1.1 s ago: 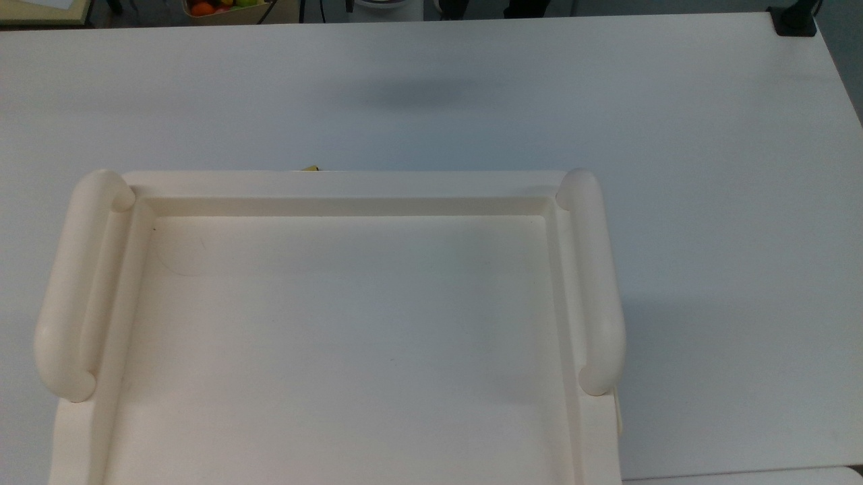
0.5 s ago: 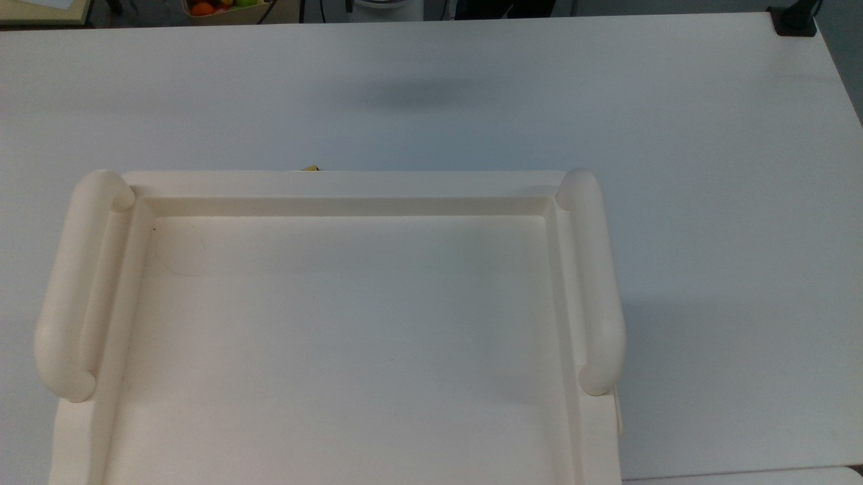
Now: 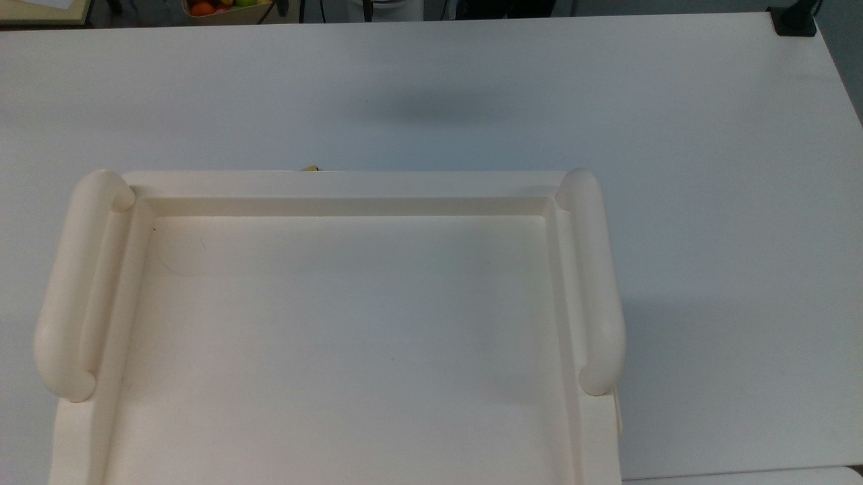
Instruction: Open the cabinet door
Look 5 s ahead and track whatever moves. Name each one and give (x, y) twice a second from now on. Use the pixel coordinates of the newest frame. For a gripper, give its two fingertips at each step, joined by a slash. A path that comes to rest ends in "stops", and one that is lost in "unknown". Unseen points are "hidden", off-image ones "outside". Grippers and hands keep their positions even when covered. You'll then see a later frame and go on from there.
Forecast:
gripper: (293, 16)/(369, 21) (338, 38)/(420, 39) (400, 103)/(491, 101) (408, 175)/(501, 175) (434, 228)/(510, 230) (458, 234)/(502, 236) (480, 237)/(494, 238) (479, 235)/(494, 236) (475, 206)/(489, 207) (441, 174)/(487, 180) (422, 115)/(506, 123)

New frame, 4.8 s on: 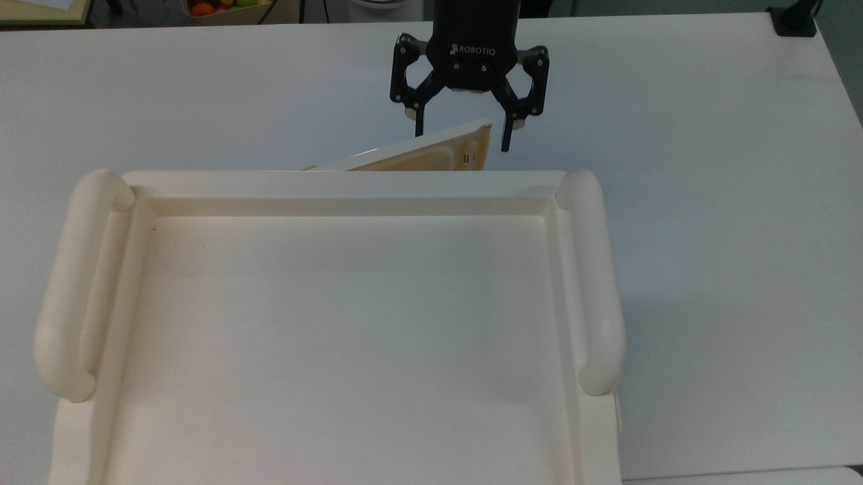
white cabinet door: (361, 195) (356, 187) (352, 181) (350, 177) (342, 171) (325, 156) (279, 137) (216, 132) (212, 131) (225, 128) (224, 128)
gripper: (425, 141)/(502, 149) (413, 71)/(503, 78) (427, 52)/(533, 50) (455, 96)/(562, 89) (455, 131)/(555, 127) (460, 148)/(556, 144) (446, 147)/(534, 148) (414, 116)/(497, 123) (347, 85)/(421, 92) (321, 65)/(393, 68) (316, 33)/(388, 36)

